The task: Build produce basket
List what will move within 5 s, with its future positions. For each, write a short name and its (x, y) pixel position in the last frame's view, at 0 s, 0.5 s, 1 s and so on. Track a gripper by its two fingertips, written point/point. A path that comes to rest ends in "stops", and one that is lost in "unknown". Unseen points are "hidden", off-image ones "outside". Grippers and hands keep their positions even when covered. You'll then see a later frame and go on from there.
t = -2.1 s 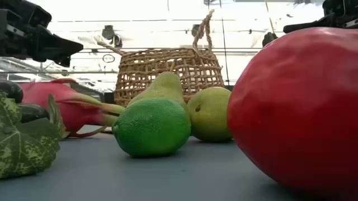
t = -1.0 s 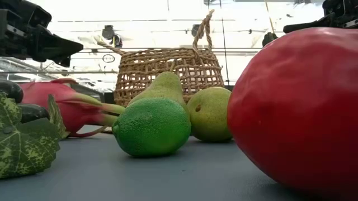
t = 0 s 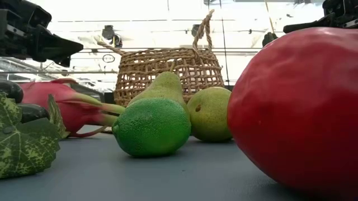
robot's left gripper: (82, 48)/(81, 47) (82, 48)/(81, 47) (82, 48)/(81, 47) (82, 48)/(81, 47) (81, 47)/(80, 47) (80, 37)/(80, 37) outside outside outside outside outside
robot's right gripper: (286, 40)/(286, 40) (286, 40)/(286, 40) (286, 40)/(286, 40) (286, 40)/(286, 40) (286, 40)/(286, 40) (286, 40)/(286, 40) (283, 41)/(283, 41) (278, 26)/(278, 26) (265, 10)/(265, 10) (263, 14)/(263, 14) (263, 13)/(263, 13)

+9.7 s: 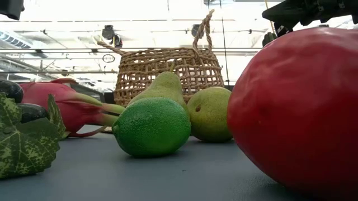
robot's right gripper: (264, 15)/(264, 15) (264, 15)/(264, 15) (264, 16)/(264, 16) (264, 16)/(264, 16) (265, 23)/(265, 23) (264, 16)/(264, 16) stops

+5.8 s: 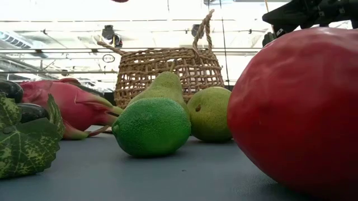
pinkish-red round fruit: (120, 0) (145, 0) (164, 32) (170, 61) (174, 74) (178, 82) hidden hidden hidden hidden hidden
robot's left gripper: outside outside (162, 35)/(171, 29) (168, 65)/(177, 64) (171, 79)/(180, 79) (166, 92)/(175, 95) (165, 103)/(173, 106) (162, 106)/(171, 110) (162, 106)/(172, 110) (162, 98)/(172, 100) (162, 79)/(172, 78)

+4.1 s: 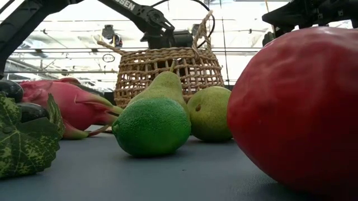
robot's left gripper: (162, 106)/(172, 110) (162, 93)/(172, 95) (162, 73)/(172, 70) (155, 27)/(165, 20) (147, 19)/(158, 11) (133, 15)/(141, 2) (131, 10)/outside (131, 9)/outside stops
robot's right gripper: (264, 19)/(264, 19) (264, 19)/(264, 19) (264, 19)/(264, 19) (260, 29)/(260, 29) (254, 24)/(253, 26) (264, 25)/(262, 30) (276, 11)/(273, 17) (269, 24)/(266, 28) (291, 64)/(282, 65) (271, 86)/(264, 88) (265, 91)/(259, 97)

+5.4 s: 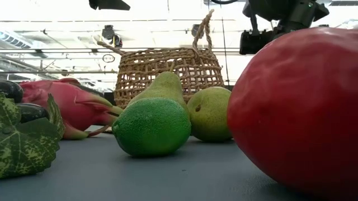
red tomato: hidden hidden hidden hidden hidden hidden hidden (214, 2) hidden hidden (164, 4)
robot's right gripper: (262, 101)/(257, 105) (256, 102)/(252, 105) (254, 111)/(250, 112) (255, 115)/(250, 115) (258, 122)/(251, 121) (255, 121)/(251, 121) (237, 65)/(235, 79) outside/(212, 19) outside outside (155, 7)/(165, 19)

